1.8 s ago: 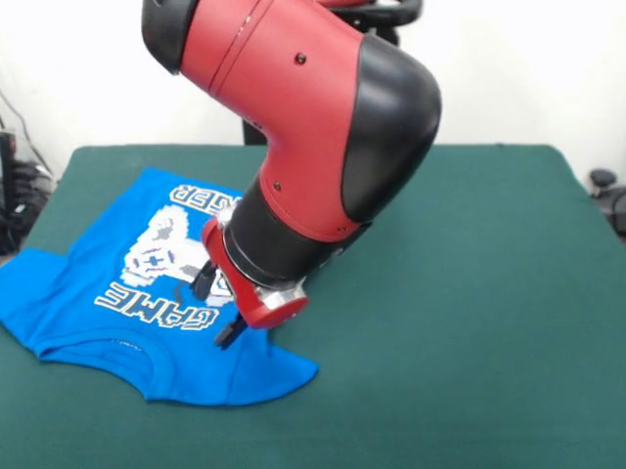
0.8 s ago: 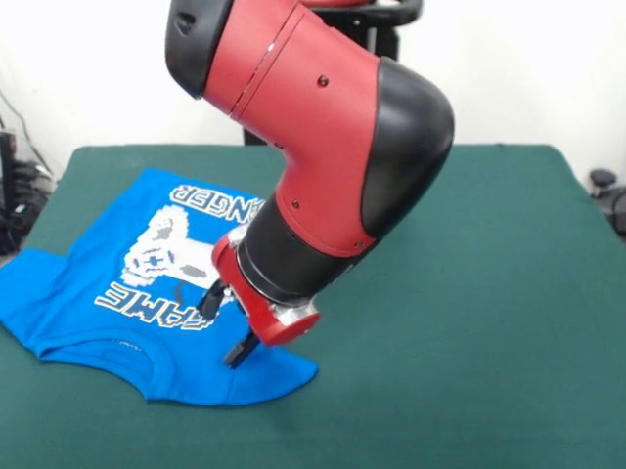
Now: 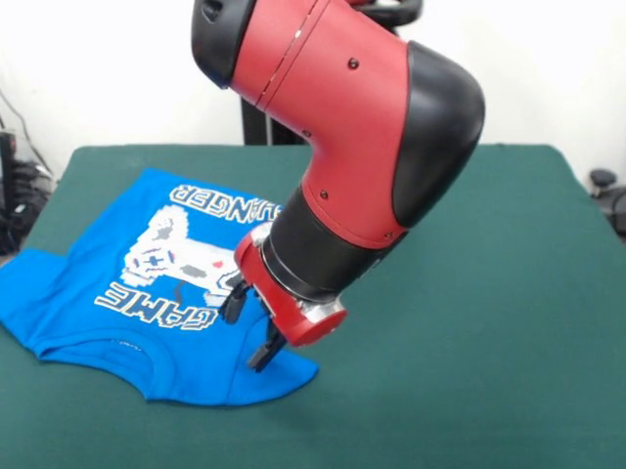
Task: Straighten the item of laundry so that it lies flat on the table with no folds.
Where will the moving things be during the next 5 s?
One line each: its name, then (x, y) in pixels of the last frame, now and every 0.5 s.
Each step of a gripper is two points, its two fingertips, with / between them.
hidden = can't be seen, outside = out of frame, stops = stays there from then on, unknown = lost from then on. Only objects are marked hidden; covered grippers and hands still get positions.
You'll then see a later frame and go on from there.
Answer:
blue printed T-shirt: (169, 292) (169, 292) (169, 292) (169, 292) (169, 293) (170, 294) (170, 294) (170, 294) (172, 296) (180, 301) (187, 305)
gripper: (250, 367)/(228, 331) (261, 372)/(239, 337) (279, 378)/(257, 344) (279, 380)/(257, 346) (282, 392)/(260, 359) (284, 397)/(261, 363) (284, 398)/(262, 363) (285, 398)/(263, 364) (289, 396)/(277, 358) (322, 394)/(319, 357) (333, 394)/(329, 358)

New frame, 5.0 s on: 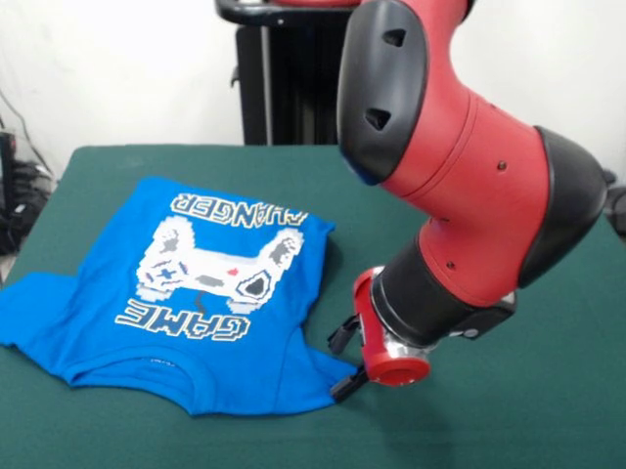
blue printed T-shirt: (187, 305) (188, 306) (193, 308) (202, 312) (208, 315) (211, 316) (214, 318) (222, 322) (237, 328) (244, 331) (246, 332)
gripper: (332, 394)/(329, 357) (334, 394)/(330, 358) (343, 395)/(338, 358) (360, 395)/(355, 359) (374, 395)/(373, 361) (382, 395)/(383, 363) (384, 396)/(385, 363) (400, 396)/(400, 364) (424, 397)/(422, 365) (435, 397)/(433, 365) (444, 388)/(441, 357)

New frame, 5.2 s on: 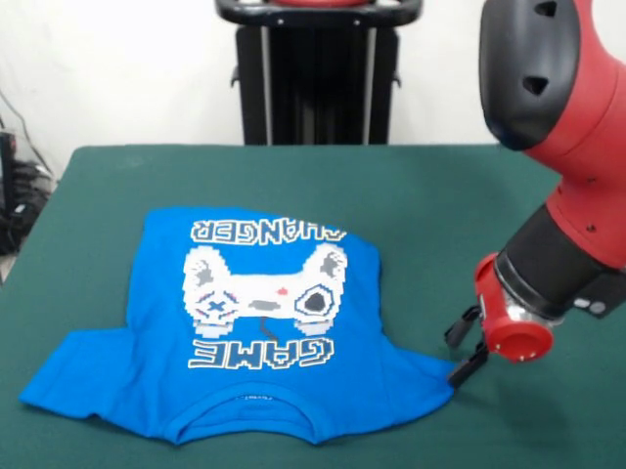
gripper: (449, 380)/(446, 350) (420, 335)/(420, 309) (373, 287)/(378, 267) (314, 270)/(327, 251) (314, 268)/(324, 249) (312, 259)/(320, 240) (276, 226)/(286, 209) (210, 201)/(225, 185) (170, 199)/(186, 183) (192, 215)/(204, 197) (200, 225)/(210, 206)

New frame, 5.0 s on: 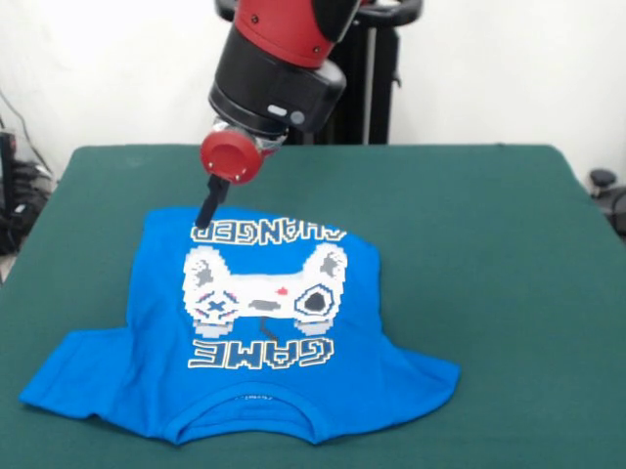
gripper: (199, 225)/(209, 206) (191, 227)/(201, 208) (196, 233)/(205, 214) (225, 243)/(230, 224) (264, 249)/(264, 231) (278, 249)/(276, 232) (250, 239)/(250, 223) (206, 227)/(208, 213) (213, 215)/(215, 201) (235, 215)/(235, 202) (250, 219)/(247, 206)

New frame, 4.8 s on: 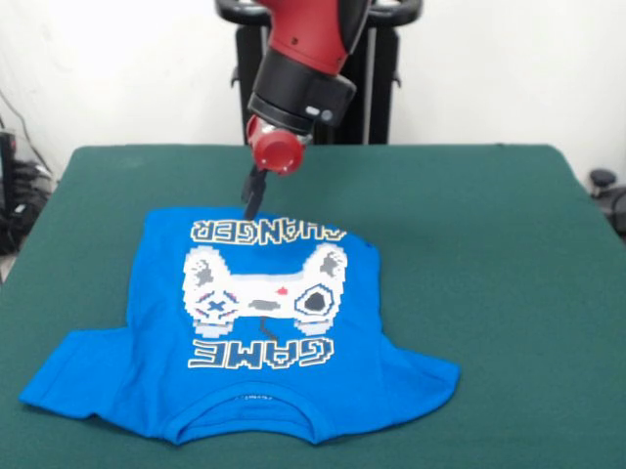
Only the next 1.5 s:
gripper: (244, 218)/(243, 205) (255, 219)/(252, 206) (283, 224)/(279, 212) (302, 229)/(298, 217)

